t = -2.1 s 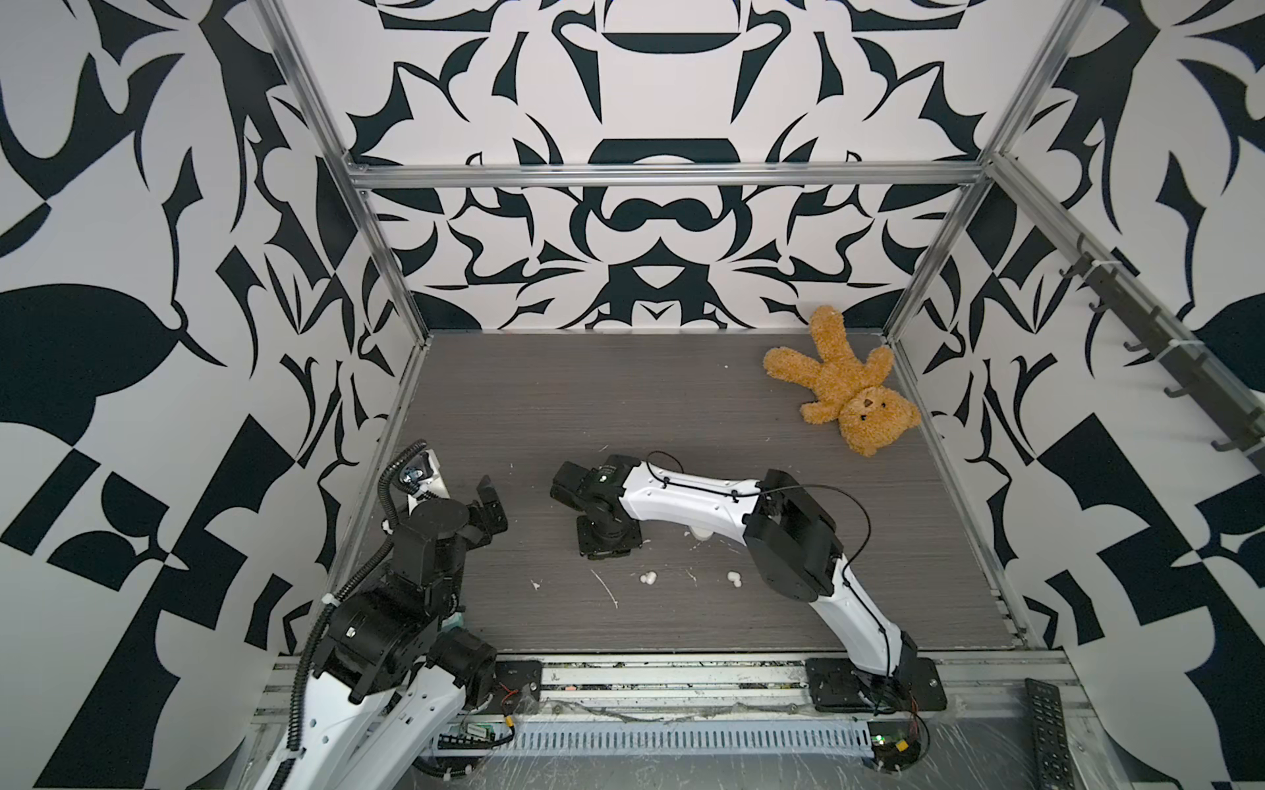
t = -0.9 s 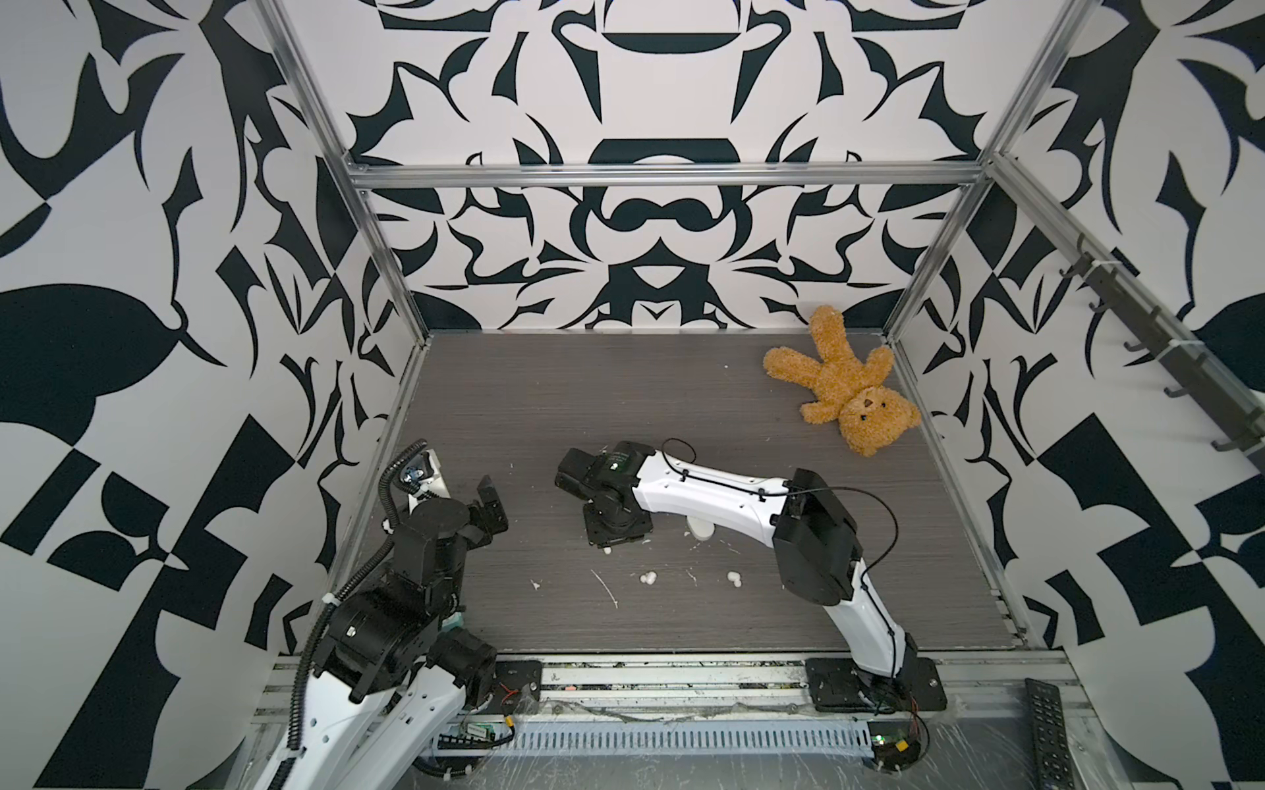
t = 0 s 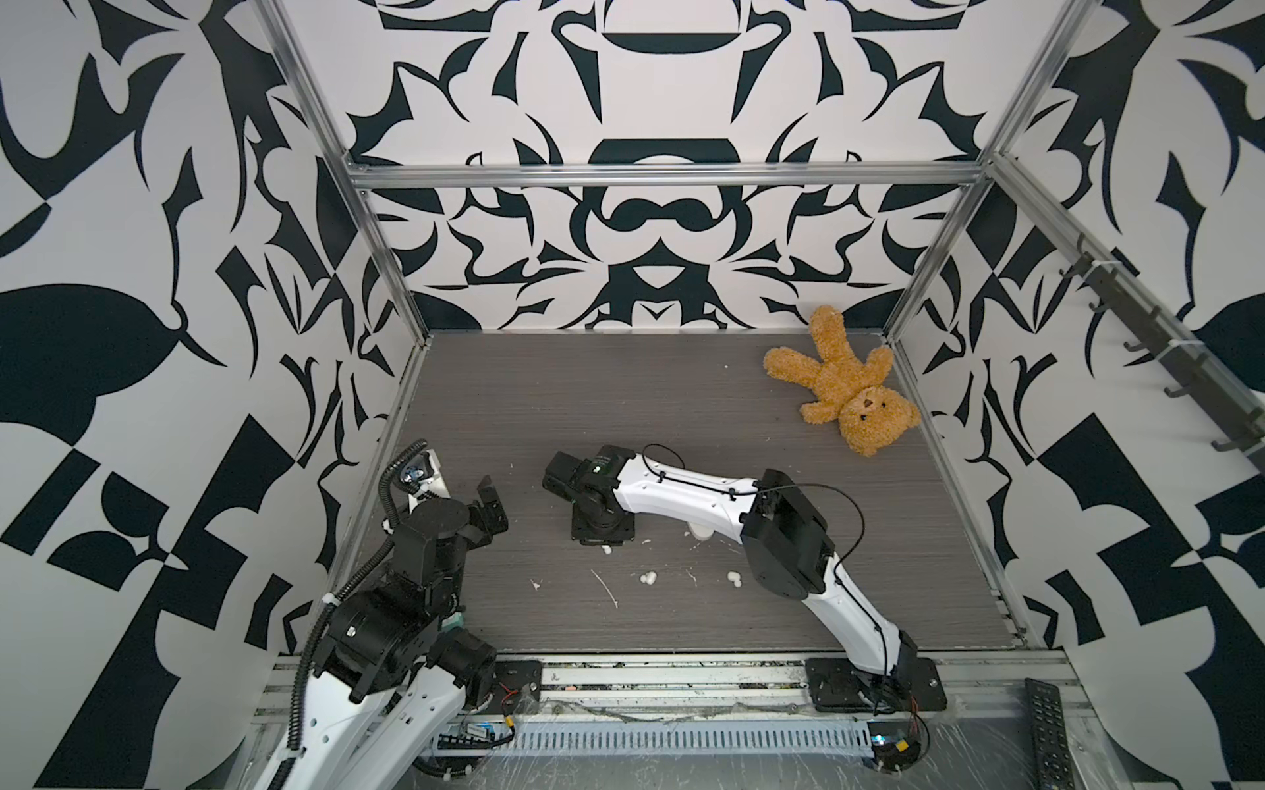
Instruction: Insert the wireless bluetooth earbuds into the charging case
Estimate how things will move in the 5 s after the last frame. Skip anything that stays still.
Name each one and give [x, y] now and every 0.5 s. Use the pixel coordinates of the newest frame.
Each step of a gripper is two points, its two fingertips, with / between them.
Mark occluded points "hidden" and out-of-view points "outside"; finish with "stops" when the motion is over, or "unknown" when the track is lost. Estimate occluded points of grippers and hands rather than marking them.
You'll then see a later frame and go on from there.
robot's right gripper: [594, 541]/[607, 541] [598, 542]/[609, 542] [600, 543]/[610, 544] [599, 546]/[612, 546] [602, 546]/[610, 546] [597, 549]/[605, 548] [604, 561]/[616, 556] [604, 566]/[626, 552] [588, 550]/[617, 546] [594, 561]/[617, 560] [595, 560]/[612, 559]

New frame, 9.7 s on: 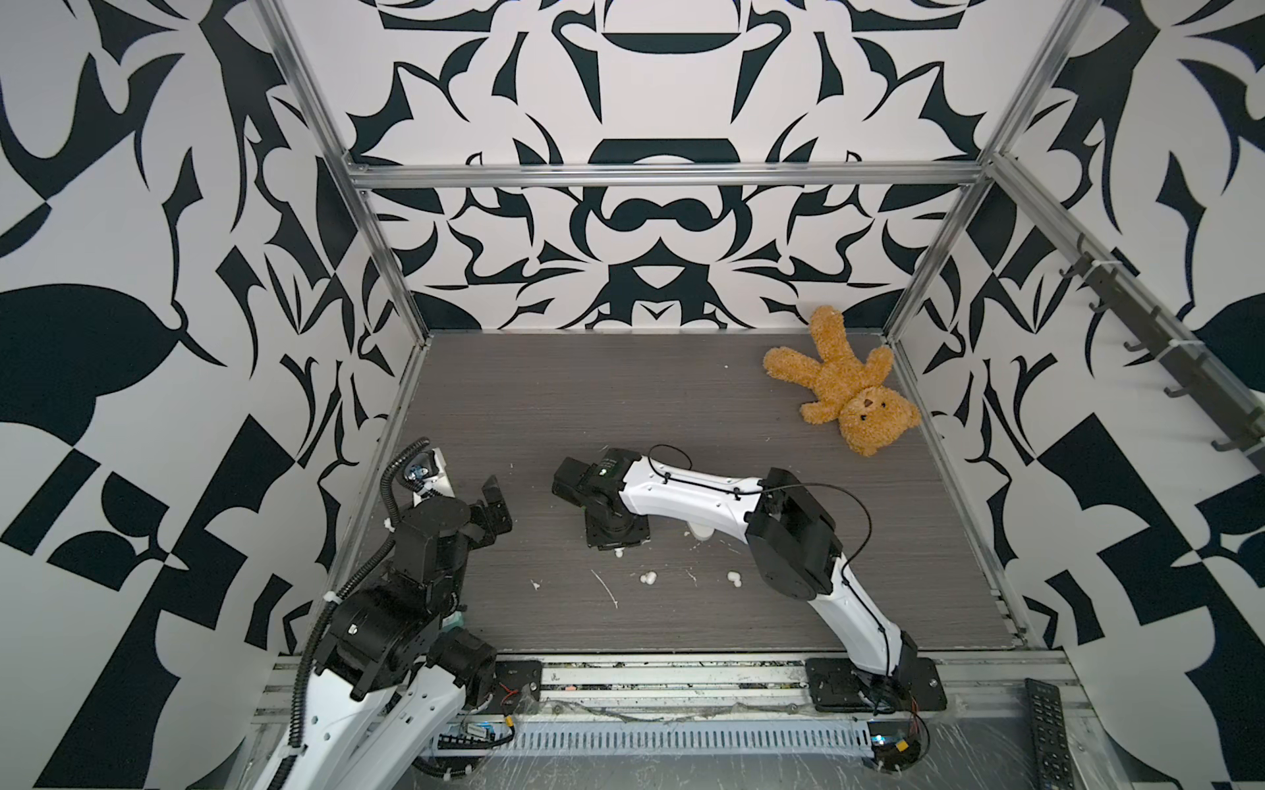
white earbud A: [619, 553] [621, 553] [621, 553] [621, 553] [621, 553] [620, 552] [619, 554] [631, 577] [643, 600] [650, 614] [650, 614]
robot's right gripper: [611, 543]/[626, 541] [616, 550]/[629, 548] [616, 548]/[629, 546] [616, 547]/[629, 545] [616, 546]/[630, 545] [618, 545]/[628, 544] [608, 536]/[618, 535] [597, 513]/[606, 512] [607, 510]/[624, 508] [644, 561]/[660, 555] [646, 569]/[660, 562]

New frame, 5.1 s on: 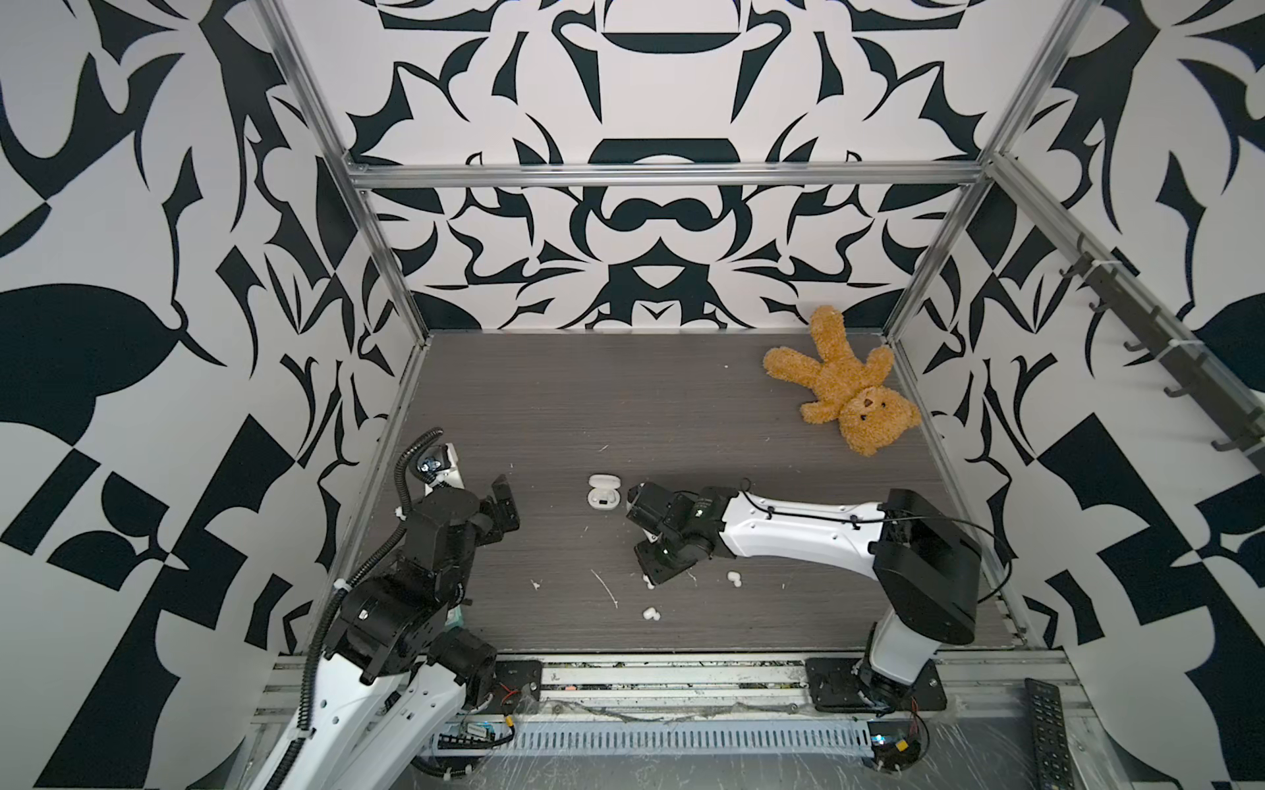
robot's right gripper: [646, 570]/[659, 563] [647, 579]/[658, 572] [647, 582]/[656, 576] [645, 581]/[652, 577] [649, 566]/[656, 564] [617, 523]/[624, 522] [601, 505]/[609, 505] [594, 498]/[601, 498] stops

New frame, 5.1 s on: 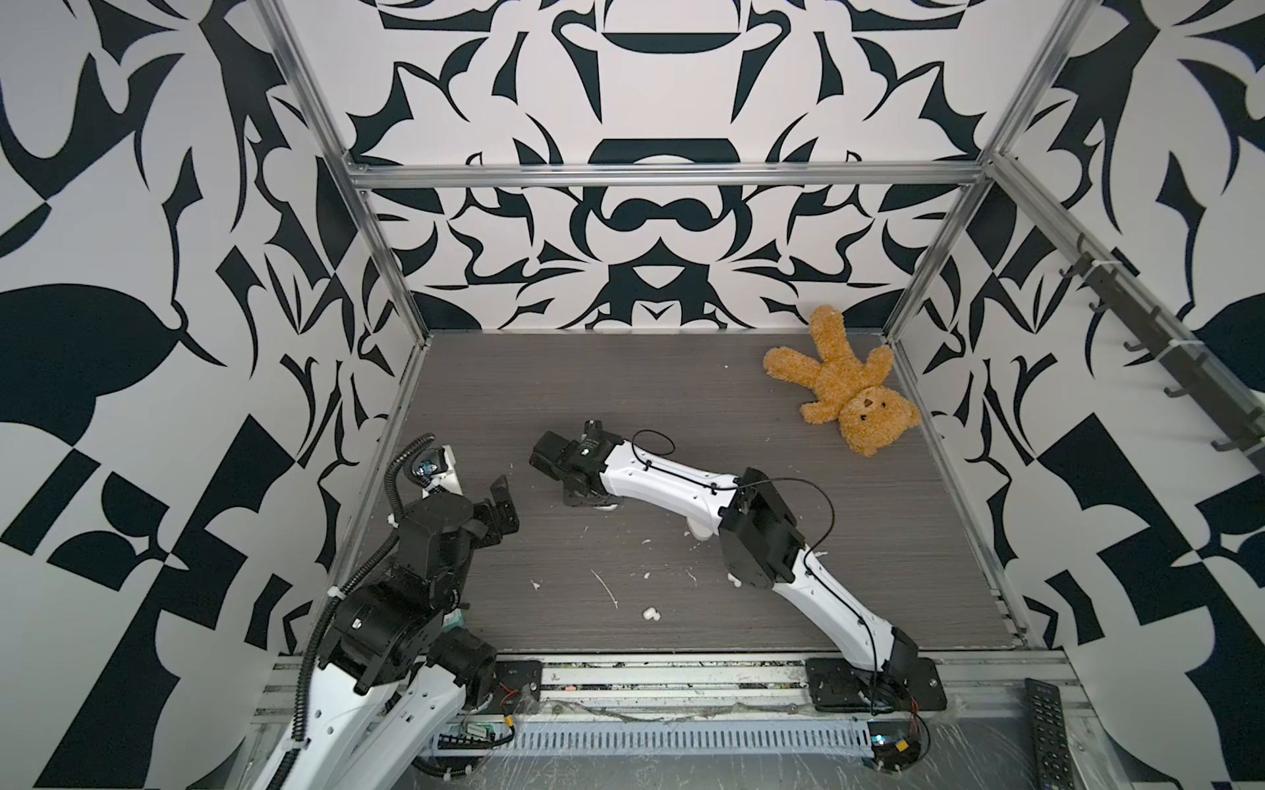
robot's left gripper: [441, 492]/[504, 479] [441, 492]/[504, 479] [441, 492]/[504, 479] [441, 493]/[504, 479] [441, 492]/[504, 479] [442, 492]/[505, 479] [444, 492]/[507, 480] [445, 492]/[508, 480] [446, 492]/[509, 480] [481, 492]/[539, 487] [537, 483]/[589, 487]
robot's right gripper: [593, 491]/[600, 491] [593, 491]/[601, 491] [589, 492]/[604, 492] [583, 495]/[598, 494] [561, 483]/[602, 479] [580, 450]/[626, 448] [568, 473]/[611, 469] [567, 491]/[609, 486] [561, 488]/[605, 476] [639, 468]/[690, 454] [719, 495]/[773, 481]

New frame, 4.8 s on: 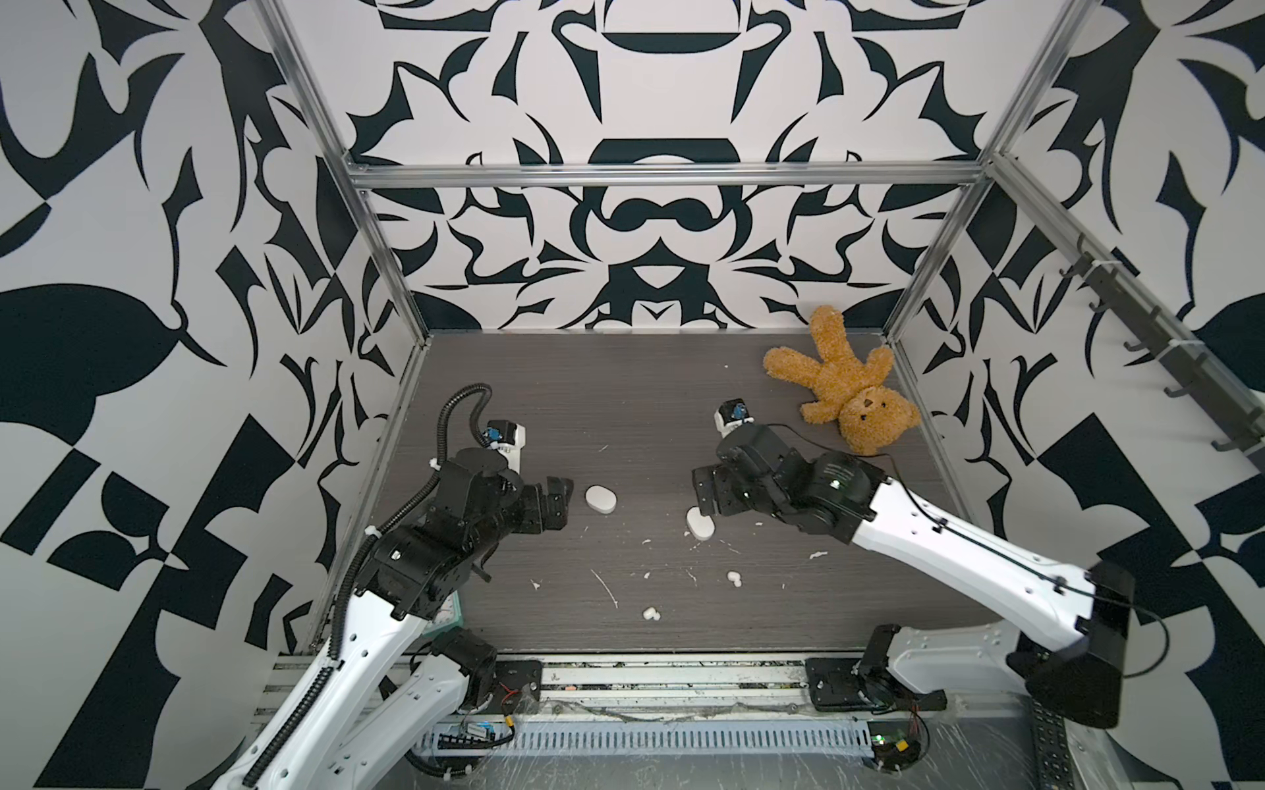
robot's left gripper: [516, 483]/[571, 484] [583, 496]/[635, 513] [604, 486]/[653, 510] [603, 482]/[650, 515] [638, 499]/[680, 534] [674, 501]/[709, 541] [646, 501]/[680, 544] [599, 481]/[640, 520] stops
robot's right gripper: [694, 482]/[749, 467] [723, 506]/[777, 493] [706, 524]/[759, 519] [706, 514]/[761, 522] [748, 487]/[804, 498] [771, 499]/[827, 504] [733, 508]/[785, 525] [709, 496]/[757, 525] [697, 503]/[738, 537] [686, 506]/[721, 537] [685, 515]/[715, 542]

